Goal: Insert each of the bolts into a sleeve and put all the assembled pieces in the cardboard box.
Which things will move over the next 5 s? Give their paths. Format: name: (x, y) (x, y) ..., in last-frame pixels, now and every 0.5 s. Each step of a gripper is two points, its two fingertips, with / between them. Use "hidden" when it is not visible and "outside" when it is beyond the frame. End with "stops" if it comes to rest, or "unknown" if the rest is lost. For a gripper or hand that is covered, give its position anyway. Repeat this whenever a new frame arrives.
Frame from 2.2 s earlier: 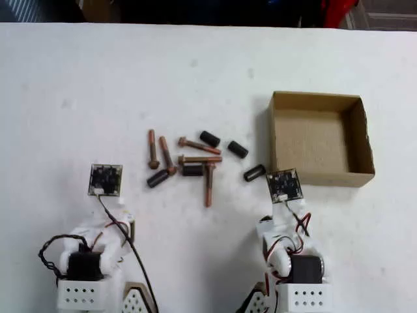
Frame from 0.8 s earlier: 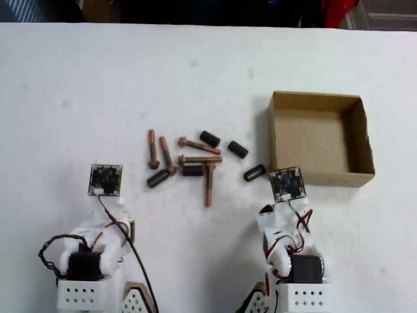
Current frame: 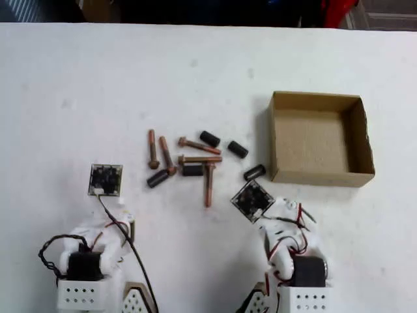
black sleeve: (238, 149) (238, 149) (238, 149) (238, 149) (238, 149) (236, 152) (233, 155) (231, 156) (227, 156) (230, 154) (236, 151)
right gripper: (280, 220)/(290, 211) (282, 195)/(302, 170) (264, 160)/(284, 136) (246, 146)/(263, 126) (239, 154)/(253, 135) (235, 158)/(249, 140) (232, 160)/(246, 142) (228, 160)/(240, 142) (225, 162)/(233, 148) (228, 159)/(234, 149) (233, 156)/(239, 146)

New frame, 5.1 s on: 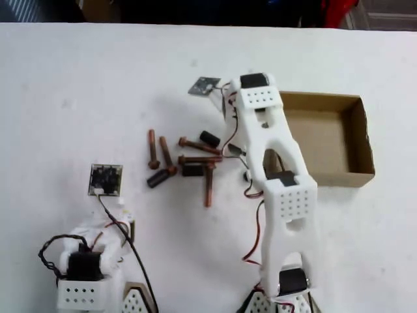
black sleeve: (237, 151) (237, 127) hidden hidden hidden hidden hidden (238, 166) (261, 159) (273, 159) (276, 160)
left gripper: (113, 226)/(120, 226) (113, 226)/(120, 226) (113, 226)/(120, 226) (113, 226)/(120, 226) (113, 226)/(120, 226) (111, 215)/(118, 216) (106, 189)/(113, 191) (99, 164)/(106, 166) (139, 156)/(146, 160) (179, 157)/(191, 162) (198, 164)/(214, 168)
right gripper: (235, 155)/(240, 145) (235, 132)/(242, 122) (244, 146)/(251, 137) (246, 157)/(254, 149) (244, 167)/(253, 161) (239, 172)/(250, 166) (236, 171)/(247, 165) (232, 167)/(244, 162) (253, 160)/(267, 157) (265, 158)/(279, 157) (267, 158)/(281, 157)

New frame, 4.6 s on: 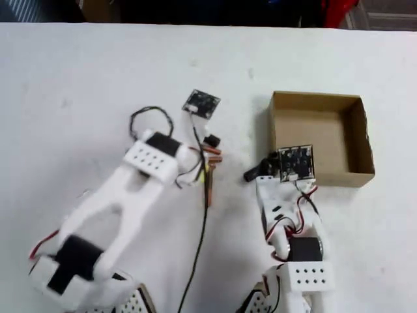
black sleeve: (274, 160) (275, 160) (275, 160) (275, 160) (275, 160) (274, 160) (267, 159) (260, 158) (238, 160) (217, 162) (201, 168)
copper bolt: (209, 185) (210, 185) (211, 185) (211, 185) (211, 185) (209, 183) (199, 169) (190, 155) (179, 148) (169, 141) (160, 128)
left gripper: (186, 158)/(199, 163) (199, 165)/(216, 168) (205, 168)/(223, 172) (205, 168)/(222, 172) (206, 169)/(220, 173) (208, 167)/(219, 172) (200, 152)/(211, 157) (192, 138)/(203, 142) (179, 133)/(190, 137) (165, 128)/(176, 132) (152, 116)/(166, 117)
right gripper: (267, 158)/(281, 158) (267, 158)/(281, 157) (267, 158)/(281, 158) (267, 158)/(281, 158) (267, 158)/(281, 158) (266, 158)/(280, 158) (259, 158)/(273, 157) (251, 158)/(267, 156) (230, 160)/(244, 155) (208, 161)/(222, 153) (192, 169)/(207, 160)

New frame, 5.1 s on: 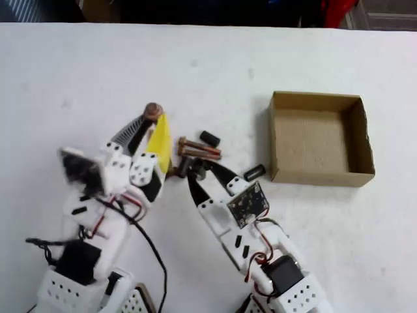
black sleeve: (199, 170) (199, 170) (199, 170) (199, 170) (199, 170) (199, 170) (200, 170) (201, 170) (206, 169) (217, 168) (236, 167)
copper bolt: (158, 125) (186, 141) (190, 145) (193, 150) (195, 157) (197, 162) (200, 167) (202, 173) (207, 172) (218, 170) (236, 169)
left gripper: (149, 113)/(164, 113) (175, 130)/(192, 131) (179, 134)/(194, 136) (182, 139)/(197, 142) (185, 148)/(200, 151) (187, 152)/(202, 155) (190, 152)/(210, 159) (181, 144)/(211, 155) (156, 134)/(183, 140) (135, 132)/(147, 134) (120, 139)/(126, 139)
right gripper: (190, 171)/(204, 161) (191, 171)/(204, 161) (191, 171)/(204, 161) (191, 171)/(204, 161) (191, 171)/(204, 162) (191, 171)/(205, 162) (192, 171)/(206, 162) (192, 170)/(207, 161) (197, 169)/(212, 160) (208, 165)/(223, 158) (227, 164)/(242, 159)

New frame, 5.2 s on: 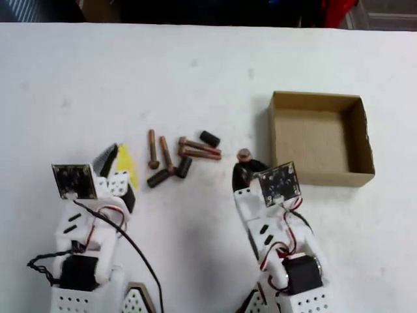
black sleeve: (245, 166) (263, 159) hidden hidden hidden hidden (282, 132) hidden hidden hidden (279, 130)
copper bolt: (245, 169) (263, 162) hidden hidden (293, 135) (292, 138) (283, 138) hidden hidden hidden (280, 137)
left gripper: (116, 143)/(122, 144) (121, 162)/(128, 162) (122, 164)/(128, 164) stops
right gripper: (237, 164)/(252, 160) (255, 156)/(271, 152) (275, 140)/(290, 138) (295, 123)/(308, 124) (287, 128)/(301, 128) (285, 131)/(302, 130) (280, 118)/(302, 116) (266, 122)/(289, 117) (250, 132)/(273, 123) (239, 137)/(261, 126) (229, 141)/(251, 129)

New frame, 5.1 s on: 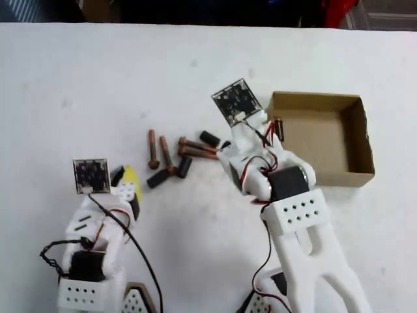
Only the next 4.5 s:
right gripper: (227, 142)/(249, 129) (220, 140)/(238, 125) (213, 142)/(229, 125) (209, 145)/(222, 127) (205, 148)/(216, 129) (205, 145)/(215, 126) (205, 146)/(214, 129) (206, 145)/(213, 132) (208, 143)/(214, 132) (210, 140)/(216, 130)

